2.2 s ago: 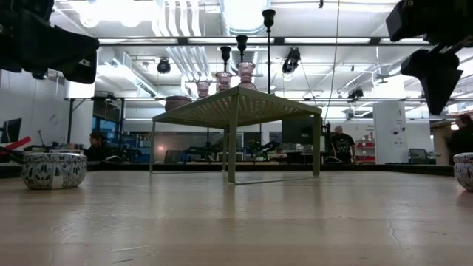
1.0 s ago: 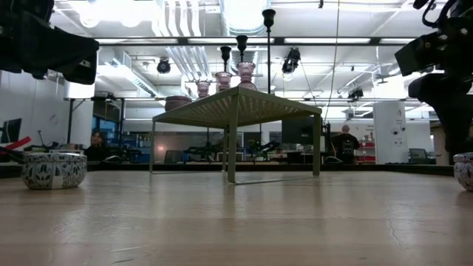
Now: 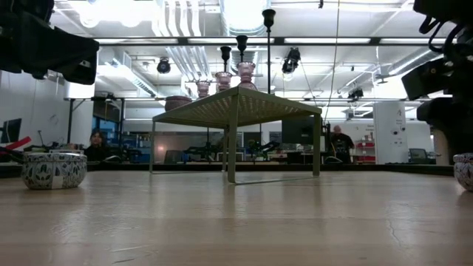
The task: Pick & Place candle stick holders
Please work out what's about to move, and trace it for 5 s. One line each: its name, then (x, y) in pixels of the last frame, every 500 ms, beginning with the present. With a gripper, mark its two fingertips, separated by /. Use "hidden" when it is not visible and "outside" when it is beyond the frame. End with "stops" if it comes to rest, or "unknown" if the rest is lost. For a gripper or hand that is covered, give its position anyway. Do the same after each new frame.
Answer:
white ceramic candle holder with purple floral pattern: (467, 171) (466, 168) (462, 153) (428, 101) (370, 65) (327, 57) (290, 55) (261, 63) (251, 73) (244, 73) (241, 74)
robot's right gripper: outside outside/(472, 174) outside/(472, 173) (451, 96)/(414, 116) (373, 45)/(362, 72) (328, 47)/(327, 70) (291, 49)/(288, 68) (261, 60)/(259, 73) (254, 79)/(252, 85) (242, 68)/(240, 76) (240, 73)/(240, 80)

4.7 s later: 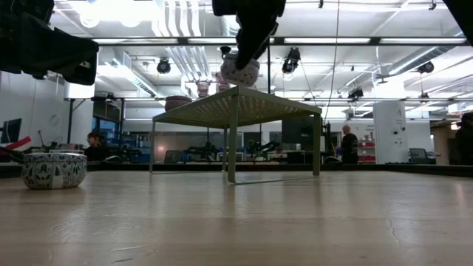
white ceramic candle holder with purple floral pattern: (240, 71) (241, 76) (241, 81) stops
robot's left gripper: (97, 40)/(96, 39) (97, 40)/(96, 39) (97, 40)/(96, 39) (97, 40)/(96, 39) (97, 40)/(96, 39) (97, 40)/(96, 39) (97, 42)/(96, 41) (97, 45)/(96, 44) (97, 42)/(96, 41) outside outside
robot's right gripper: (240, 68)/(239, 76) (242, 75)/(241, 82) (240, 82)/(239, 88) (251, 64)/(249, 74) (276, 70)/(273, 76) (296, 78)/(296, 78) (296, 71)/(296, 71) (326, 53)/(326, 53) (359, 63)/(359, 63) (366, 69)/(366, 69) (363, 74)/(363, 74)

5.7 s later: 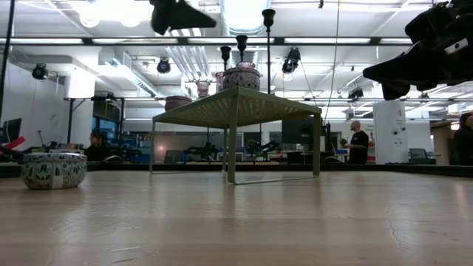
white ceramic candle holder with purple floral pattern: (241, 81) (241, 81) (241, 81) (238, 81) (231, 83) (225, 86) (217, 88) (210, 91) (203, 94) (199, 96) (195, 98)
robot's left gripper: (215, 22)/outside (230, 51)/(257, 36) (233, 66)/(263, 58) (227, 76)/(257, 76) (218, 81)/(247, 85) (209, 80)/(238, 87) (205, 84)/(232, 90) (201, 86)/(225, 94) (190, 89)/(214, 97) (188, 88)/(211, 96) (181, 92)/(205, 100)

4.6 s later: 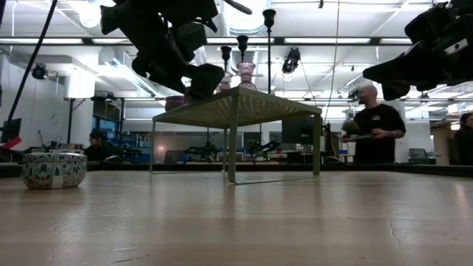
robot's left gripper: (186, 88)/(210, 97) (180, 93)/(204, 100) (180, 93)/(204, 100) (179, 92)/(206, 100) (180, 85)/(208, 94) (187, 71)/(214, 80) (195, 50)/(218, 44) (149, 61)/(163, 30) (84, 127)/(95, 118) (63, 154)/(76, 149) (61, 167)/(73, 163)

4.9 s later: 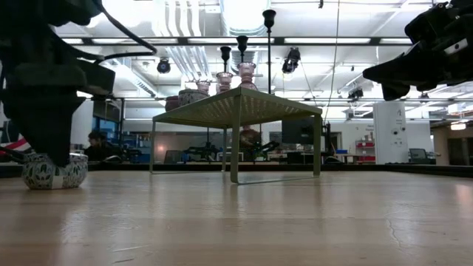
white ceramic candle holder with blue-green leaf pattern: (55, 171) (65, 167) (91, 151) (166, 94) (192, 83) (213, 79) (222, 86) stops
robot's left gripper: (58, 164)/(69, 161) (63, 170)/(73, 166) (98, 153)/(106, 142) (172, 93)/(189, 74) (198, 68)/(217, 50) (206, 84)/(226, 70) (216, 91)/(236, 77) (217, 90)/(240, 75) (231, 63)/(251, 40) (230, 20)/(232, 16) outside

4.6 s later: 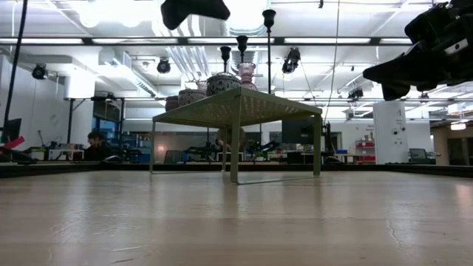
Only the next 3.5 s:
robot's left gripper: (229, 13)/(229, 13) (170, 23)/(170, 23) (134, 49)/(133, 48) (115, 48)/(114, 48) (110, 50)/(109, 50) stops

